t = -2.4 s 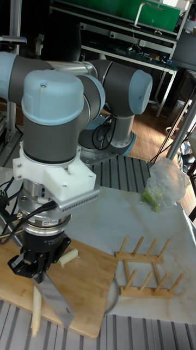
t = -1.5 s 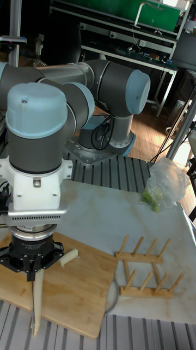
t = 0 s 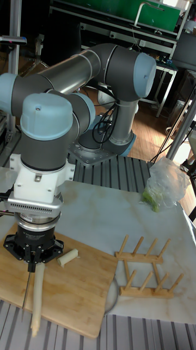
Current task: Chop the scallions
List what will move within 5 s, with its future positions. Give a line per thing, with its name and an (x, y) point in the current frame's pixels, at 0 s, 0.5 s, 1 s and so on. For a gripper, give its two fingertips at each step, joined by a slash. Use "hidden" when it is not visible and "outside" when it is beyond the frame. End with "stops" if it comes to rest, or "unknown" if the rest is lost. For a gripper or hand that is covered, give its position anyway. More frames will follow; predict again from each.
steel cleaver: (32, 267) (34, 267) (38, 267) (43, 267) (47, 267) (47, 269) (48, 271) (45, 276) (40, 282) (36, 289) (34, 290)
long scallion stalk: (37, 298) (37, 298) (40, 298) (42, 298) (45, 298) (46, 297) stops
black robot gripper: (30, 271)/(33, 272) (32, 271)/(36, 271) (36, 271)/(40, 271) (41, 270)/(45, 271) (46, 271)/(49, 271) (46, 272)/(49, 272) (46, 274)/(50, 274) (43, 278)/(46, 277) (38, 284)/(41, 283) (33, 291)/(36, 289) (30, 291)/(33, 289)

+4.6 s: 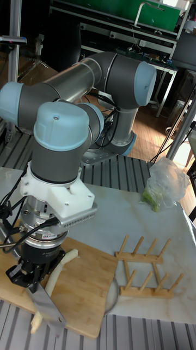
steel cleaver: (35, 291) (33, 290) (32, 288) (32, 282) (32, 276) (35, 271) (49, 269) (62, 268) (69, 271) (73, 282) (75, 284)
long scallion stalk: (47, 296) (47, 296) (47, 295) (48, 292) (49, 289) (50, 287) stops
short scallion piece: (68, 257) (68, 257) (68, 257) (69, 255) (69, 253) (70, 251) hidden hidden hidden hidden hidden
wooden cutting board: (55, 278) (55, 278) (55, 278) (55, 276) (55, 274) stops
black robot gripper: (32, 292)/(35, 290) (30, 291)/(33, 288) (29, 288)/(32, 286) (29, 282)/(32, 280) (29, 276)/(32, 273) (32, 271)/(34, 269) (46, 271)/(49, 270) (60, 272)/(64, 271) (67, 276)/(71, 276) (70, 286)/(74, 288) (73, 289)/(77, 290)

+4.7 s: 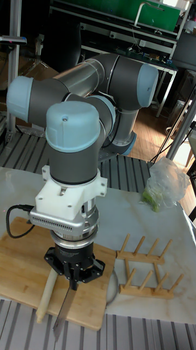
steel cleaver: (73, 284) (76, 284) (78, 283) (76, 283) (67, 283) (57, 282) (51, 281) (47, 279) (43, 276) (41, 270) (40, 270)
long scallion stalk: (50, 287) (50, 287) (50, 287) (50, 287) (49, 287) (49, 287) (46, 285) (42, 283) (39, 281) (37, 279) (36, 278)
black robot gripper: (71, 289)/(75, 290) (74, 289)/(78, 290) (76, 289)/(80, 290) (74, 289)/(78, 290) (65, 288)/(68, 290) (55, 288)/(59, 290) (49, 286)/(52, 288) (44, 284)/(48, 285) (40, 280)/(44, 282) (38, 275)/(41, 276) (37, 274)/(41, 276)

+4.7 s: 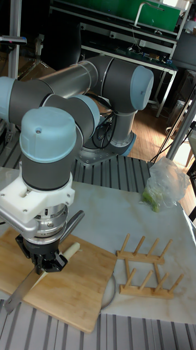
steel cleaver: (40, 268) (40, 271) (40, 273) (41, 274) (40, 268) (40, 263) (40, 256) (38, 250) (37, 254) (38, 264) (44, 262)
long scallion stalk: (37, 278) (36, 278) (35, 278) (35, 278) (36, 277) (36, 276) (37, 274) (36, 271) stops
black robot gripper: (37, 273)/(40, 274) (37, 275)/(41, 277) (38, 278)/(41, 279) (38, 279)/(41, 280) (38, 273)/(41, 275) (38, 268)/(41, 269) (37, 261)/(40, 263) (36, 255)/(39, 257) (34, 259)/(38, 260) (35, 268)/(39, 268) (40, 265)/(43, 264)

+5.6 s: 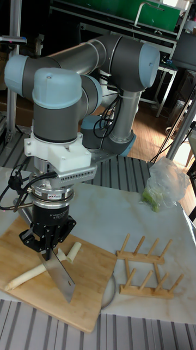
steel cleaver: (51, 259) (50, 255) (49, 250) (49, 245) (50, 248) (51, 251) (52, 253) (53, 255) (55, 257) (54, 258) (54, 259)
black robot gripper: (46, 260)/(49, 258) (46, 256)/(49, 254) (46, 251)/(49, 249) (46, 246)/(49, 244) (47, 248)/(50, 247) (48, 252)/(51, 250) (49, 254)/(52, 252) (50, 256)/(53, 254) (51, 258)/(54, 256) (51, 259)/(54, 258) (51, 260)/(54, 258)

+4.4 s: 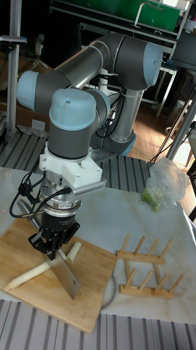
steel cleaver: (54, 258) (54, 258) (53, 259) (53, 259) (53, 260) (53, 260) (52, 261) (51, 261) stops
black robot gripper: (51, 259)/(54, 257) (51, 260)/(54, 258) (50, 261)/(53, 259) (50, 261)/(53, 259) (50, 261)/(53, 260) (50, 262)/(53, 260) (50, 262)/(53, 260) (49, 263)/(52, 261) stops

